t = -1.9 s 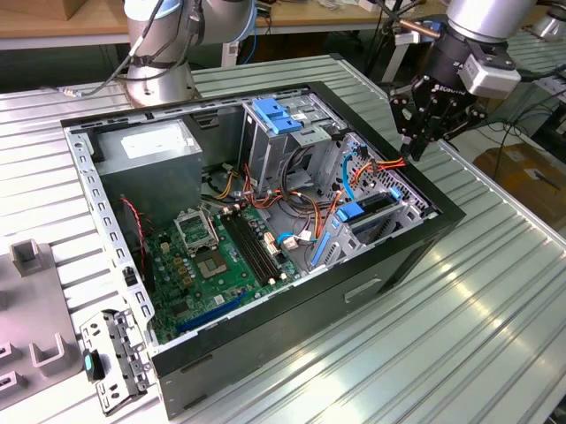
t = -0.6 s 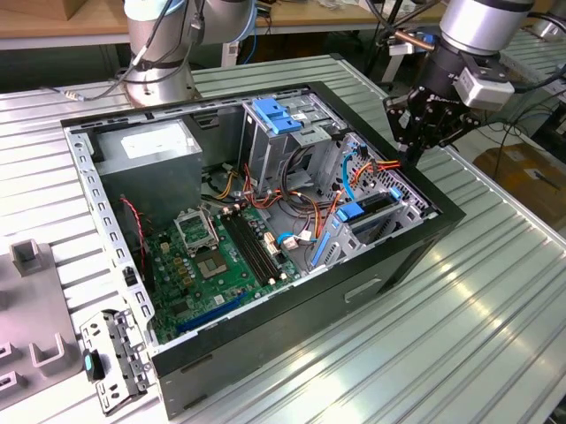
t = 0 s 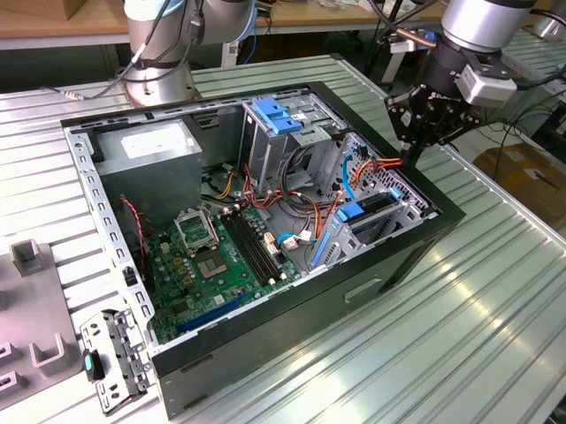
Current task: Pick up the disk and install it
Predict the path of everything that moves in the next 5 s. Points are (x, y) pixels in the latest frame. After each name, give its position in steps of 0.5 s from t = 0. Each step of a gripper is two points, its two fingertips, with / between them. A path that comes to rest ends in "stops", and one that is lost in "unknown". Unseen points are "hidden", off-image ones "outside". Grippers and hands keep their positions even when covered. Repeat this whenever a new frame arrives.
gripper: (406, 157)/(411, 158) (407, 157)/(411, 157) (404, 158)/(408, 159) (402, 160)/(406, 160) (401, 160)/(406, 161) (400, 161)/(404, 161) (399, 162)/(403, 163) stops

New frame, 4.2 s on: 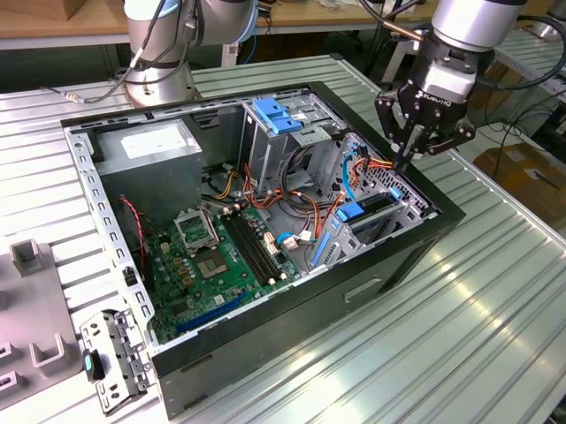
multicoloured SATA power cable: (365, 166) (365, 166) (365, 166) (365, 166) (365, 166) (365, 166) (364, 168) (362, 171) (360, 174) stops
gripper: (398, 163)/(403, 165) (398, 164)/(403, 166) (398, 164)/(402, 166) (397, 164)/(401, 167) (396, 165)/(400, 168) (396, 166)/(399, 168) (394, 166)/(397, 169) (381, 175)/(385, 178) (379, 179)/(382, 182) (379, 182)/(383, 185) (380, 184)/(383, 187)

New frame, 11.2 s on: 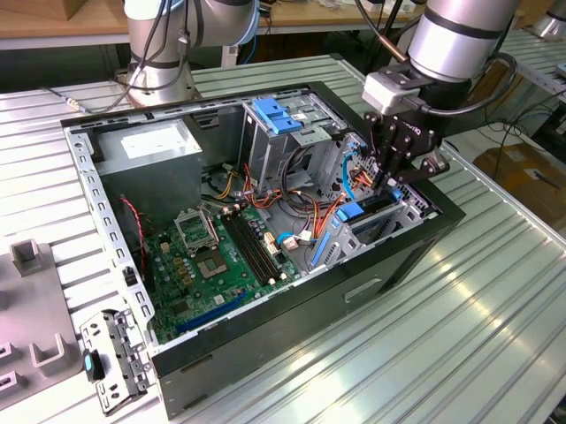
gripper: (380, 187)/(384, 190) (380, 187)/(383, 190) (377, 189)/(380, 192) (376, 188)/(381, 193) (380, 184)/(383, 187) (381, 185)/(381, 185) (381, 185)/(382, 185) (381, 185)/(382, 185) (380, 185)/(381, 185) (380, 184)/(380, 184) (385, 174)/(385, 174)

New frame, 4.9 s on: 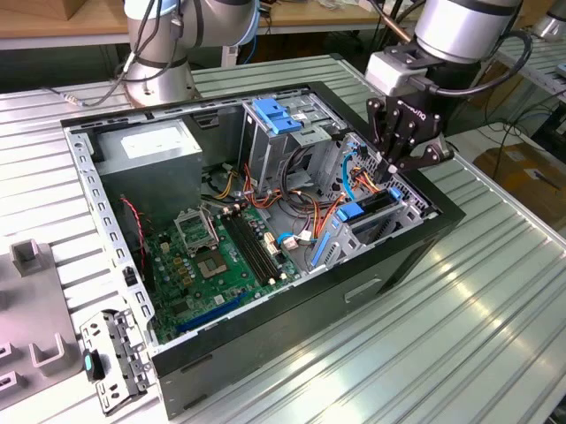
gripper: (384, 176)/(384, 176) (384, 173)/(385, 173) (381, 172)/(381, 172) (372, 160)/(373, 160) (368, 148)/(368, 148) (359, 140)/(359, 140) (355, 139)/(356, 139) (356, 141)/(360, 143) (360, 140)/(363, 142) (363, 141)/(367, 144) (360, 142)/(368, 147)

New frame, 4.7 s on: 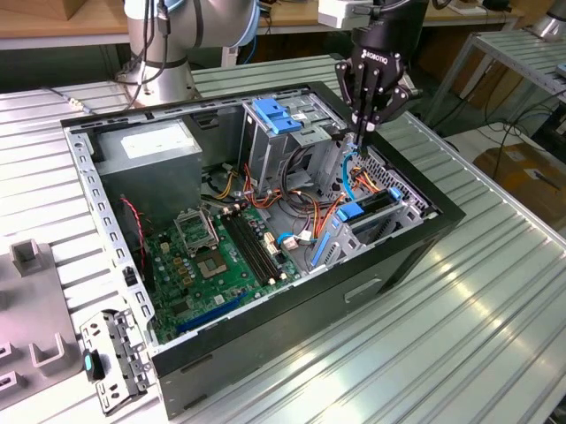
gripper: (362, 141)/(367, 144) (358, 142)/(369, 149) (355, 146)/(368, 154) (356, 150)/(367, 157) (360, 156)/(365, 158) (363, 159)/(366, 160) (366, 166)/(369, 168) (362, 173)/(365, 175) (365, 177)/(368, 179) stops

